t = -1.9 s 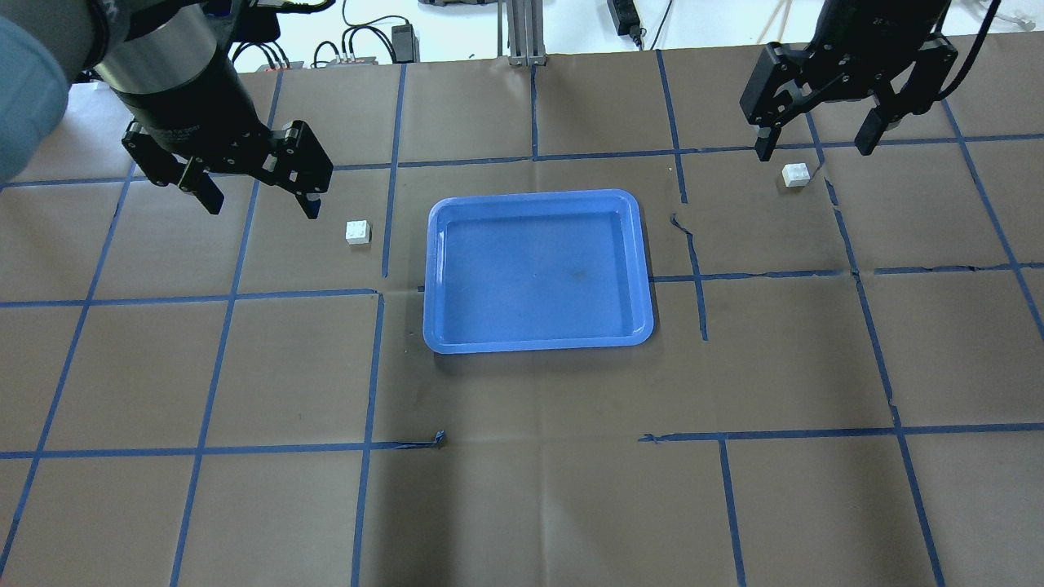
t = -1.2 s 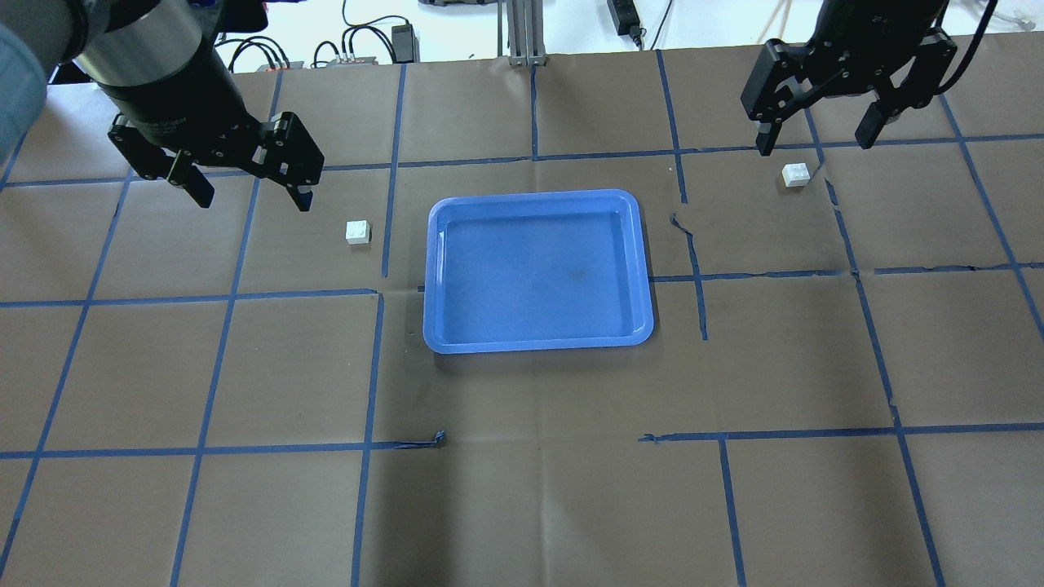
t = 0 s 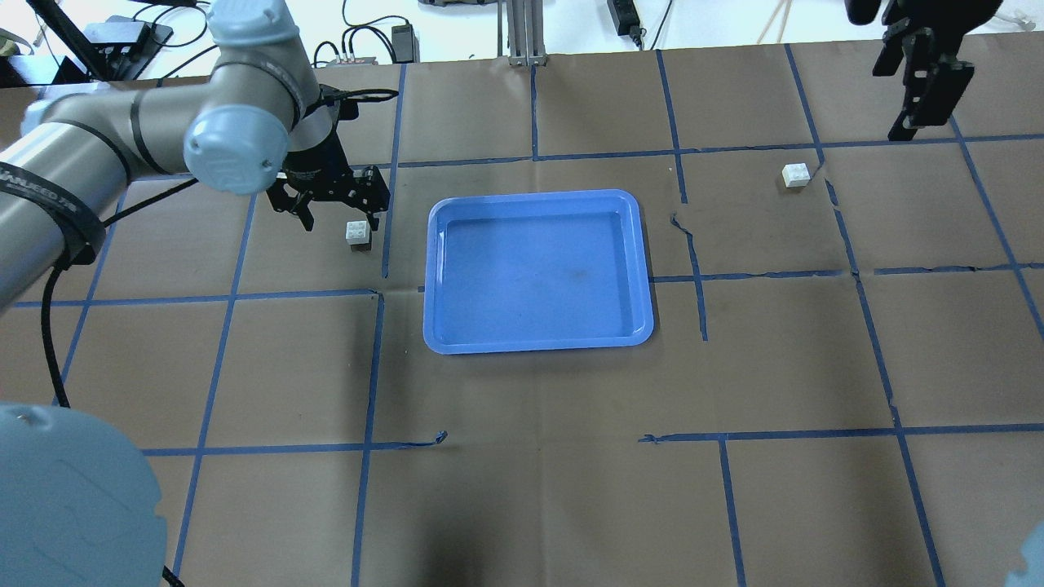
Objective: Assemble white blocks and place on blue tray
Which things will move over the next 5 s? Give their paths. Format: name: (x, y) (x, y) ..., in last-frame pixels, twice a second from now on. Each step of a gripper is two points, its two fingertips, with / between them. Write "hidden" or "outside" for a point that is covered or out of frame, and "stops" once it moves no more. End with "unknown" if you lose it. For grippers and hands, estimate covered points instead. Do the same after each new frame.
white block: (357, 233) (357, 233) (357, 233) (355, 225) (408, 220) hidden hidden hidden hidden hidden hidden
white block: (794, 174) (794, 174) (794, 174) (794, 174) (794, 174) (794, 174) (794, 174) (794, 174) (794, 174) (793, 164) (791, 152)
robot's left gripper: (311, 225)/(371, 224) (324, 221)/(377, 218) (335, 236)/(381, 234) (347, 232)/(367, 231) (383, 212)/(402, 218) (501, 247)/(516, 262) (531, 271)/(534, 291) (523, 275)/(525, 295) (522, 276)/(523, 298) (515, 242)/(519, 296) (476, 205)/(484, 268)
robot's right gripper: (895, 137)/(882, 78) (906, 139)/(889, 85) (876, 157)/(861, 106) (833, 177)/(824, 129) (818, 193)/(810, 147) (817, 198)/(807, 153) (816, 198)/(804, 153) (809, 199)/(797, 157) (803, 197)/(794, 163) (798, 188)/(794, 170) (806, 170)/(801, 152)

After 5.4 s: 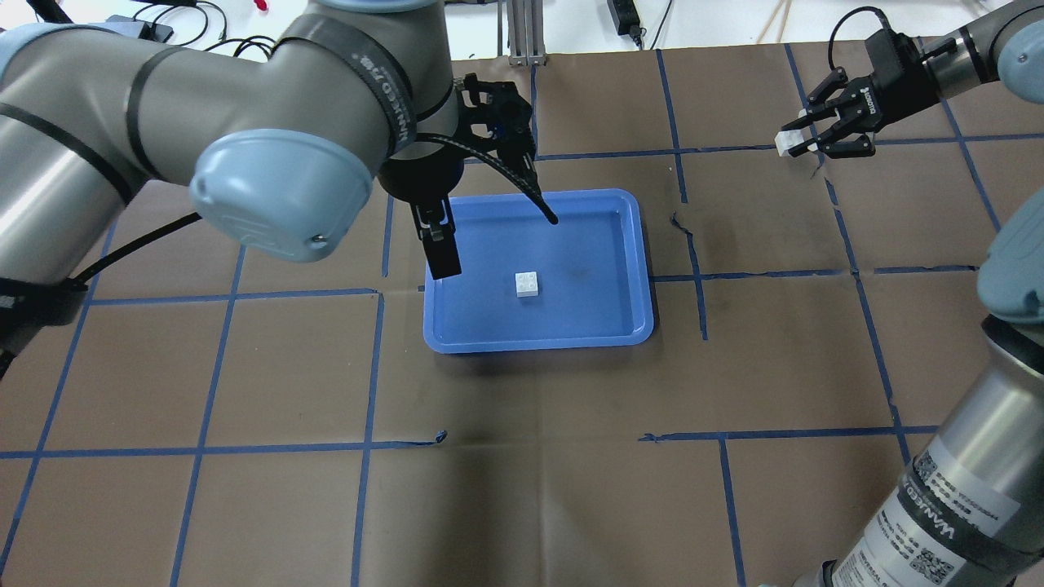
white block: (789, 143) (714, 156) (625, 196) (576, 232) (563, 263) (554, 279) (551, 281) (549, 283) stops
robot's left gripper: (427, 200)/(445, 267) (347, 166)/(410, 211) (324, 165)/(409, 169) (282, 198)/(372, 188) (258, 206)/(347, 196) (248, 202)/(337, 194) stops
robot's right gripper: (787, 155)/(782, 136) (711, 169)/(706, 150) (625, 206)/(623, 187) (567, 247)/(568, 227) (559, 273)/(561, 253) (549, 290)/(550, 270) (547, 292)/(548, 272) (546, 294)/(548, 274) stops

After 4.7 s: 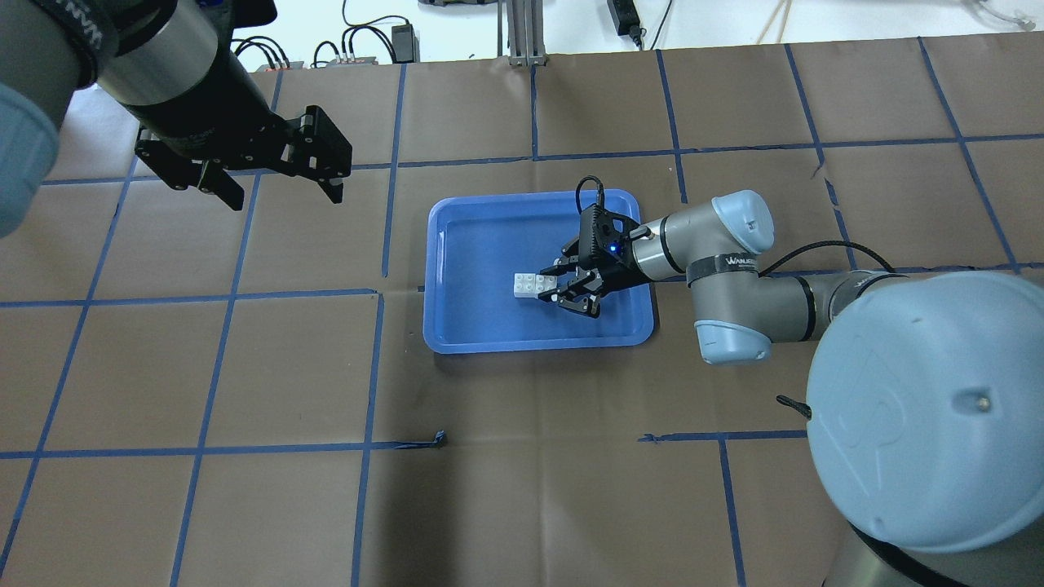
robot's right gripper: (543, 296)/(545, 277) (539, 298)/(541, 279) (540, 298)/(541, 278) (540, 297)/(542, 278) (540, 298)/(542, 279) (541, 306)/(544, 275) (543, 305)/(550, 257) (543, 271)/(559, 227) (568, 261)/(592, 221) (625, 240)/(661, 206) (693, 216)/(753, 195)

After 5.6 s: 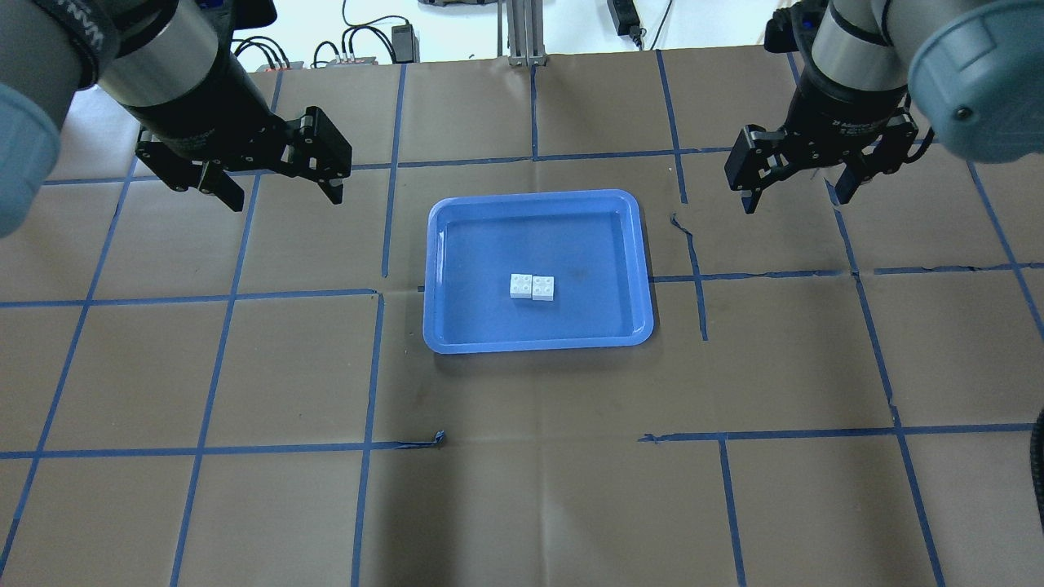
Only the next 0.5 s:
robot's right gripper: (750, 206)/(836, 198) (747, 181)/(836, 180)

